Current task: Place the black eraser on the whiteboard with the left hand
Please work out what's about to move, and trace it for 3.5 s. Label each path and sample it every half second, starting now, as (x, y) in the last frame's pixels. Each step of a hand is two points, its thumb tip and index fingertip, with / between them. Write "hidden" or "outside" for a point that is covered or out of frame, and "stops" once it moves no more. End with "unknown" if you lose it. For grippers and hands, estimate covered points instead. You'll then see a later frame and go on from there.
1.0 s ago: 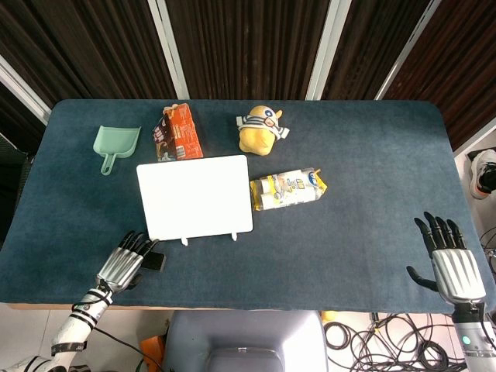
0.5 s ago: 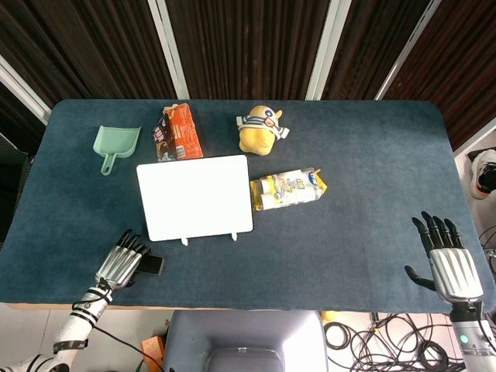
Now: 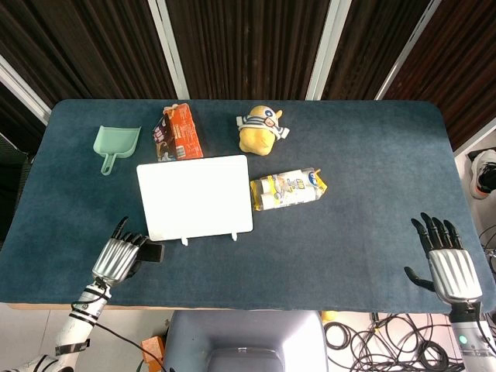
black eraser: (143, 251) (160, 215) (179, 202) (180, 195) stops
left robot hand: (141, 261)/(148, 238) (160, 225)/(164, 204) (178, 213)/(184, 191) (177, 205)/(186, 184) (178, 204)/(187, 183) (177, 205)/(188, 172) (173, 208)/(183, 176) (135, 236)/(140, 196)
right robot hand: (405, 267)/(412, 219) (410, 263)/(422, 215) (425, 262)/(443, 213) (425, 263)/(443, 215) (426, 264)/(442, 215) (425, 264)/(441, 215) (425, 264)/(441, 215) (418, 267)/(431, 218)

